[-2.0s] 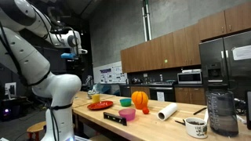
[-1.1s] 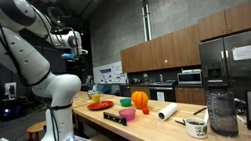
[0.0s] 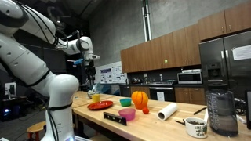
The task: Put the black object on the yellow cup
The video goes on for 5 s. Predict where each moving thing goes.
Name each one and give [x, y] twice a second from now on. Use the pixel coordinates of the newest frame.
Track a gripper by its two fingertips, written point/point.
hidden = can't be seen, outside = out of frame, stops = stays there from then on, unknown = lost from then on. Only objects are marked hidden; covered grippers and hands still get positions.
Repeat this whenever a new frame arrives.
gripper: [94, 81]/[90, 80] [95, 82]/[92, 81] [95, 82]/[92, 81] [96, 83]/[93, 83] [96, 86]/[97, 86] [95, 91]/[101, 90] [102, 92]/[108, 90] [105, 96]/[111, 95] [103, 100]/[109, 100] [102, 104]/[108, 104] [103, 107]/[110, 106]

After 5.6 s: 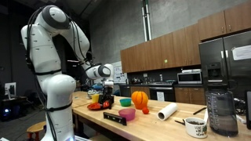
black spirit level: [115, 119] [115, 119] [115, 119] [115, 119] [115, 119] [115, 119] [115, 119] [115, 119] [115, 119] [119, 117] [119, 115]
pink plastic bowl: [127, 114] [127, 114] [127, 114] [127, 114] [127, 114] [127, 114] [127, 114] [127, 114] [127, 114] [133, 111] [135, 110]
gripper: [102, 110]/[110, 110] [102, 113]/[110, 112] [102, 113]/[110, 112] [102, 113]/[110, 112] [102, 113]/[110, 112] [101, 113]/[109, 112] [102, 113]/[110, 112] [104, 114]/[112, 113] [106, 117]/[112, 116] [109, 117]/[111, 116] [109, 115]/[111, 115]

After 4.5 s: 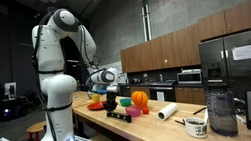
black spirit level: [119, 117] [119, 115] [119, 110] [120, 105] [118, 101] [113, 98] [108, 95] [104, 92] [100, 89] [98, 87] [95, 86]
gripper: [109, 117]/[111, 117] [109, 115]/[111, 115] [109, 114]/[111, 114] [111, 109]/[113, 108] [108, 101]/[110, 100] [104, 94]/[105, 94] [101, 89]/[103, 88] [96, 85]/[98, 85] [97, 79]/[99, 79] [95, 77]/[97, 77] [92, 76]/[94, 76]

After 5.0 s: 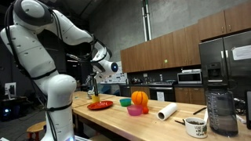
black spirit level: [95, 86] [92, 86] [91, 85] [90, 85] [90, 86] [90, 86] [91, 87] [92, 88] [97, 90] [101, 90] [100, 89]
gripper: [92, 76]/[94, 76] [90, 75]/[91, 75] [88, 74]/[90, 74] [88, 74]/[90, 74] [88, 73]/[90, 73] [88, 74]/[90, 74] [87, 76]/[89, 76] [89, 78]/[90, 78] [90, 83]/[92, 82] [92, 87]/[93, 86] [91, 90]/[92, 89]

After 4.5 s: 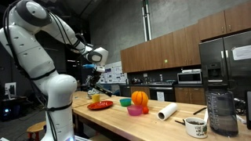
black spirit level: [101, 90] [100, 89] [98, 89] [96, 88] [92, 89] [89, 89] [91, 89] [92, 91] [94, 92] [93, 92] [92, 92]
gripper: [92, 87]/[93, 87] [91, 90]/[92, 89] [90, 92]/[90, 92] [90, 93]/[90, 93] [85, 94]/[85, 94] [83, 92]/[82, 92] [86, 92]/[85, 92] [91, 94]/[91, 94] [91, 94]/[91, 94] [89, 95]/[89, 95] [86, 93]/[86, 93]

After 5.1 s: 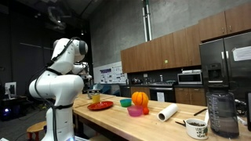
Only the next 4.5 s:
gripper: [86, 93]/[86, 93] [85, 94]/[85, 93] [86, 93]/[87, 93] [87, 94]/[88, 93] [88, 94]/[89, 94] [88, 94]/[91, 93] [87, 93]/[92, 92] [87, 91]/[91, 89] [87, 89]/[90, 88] [92, 87]/[92, 87]

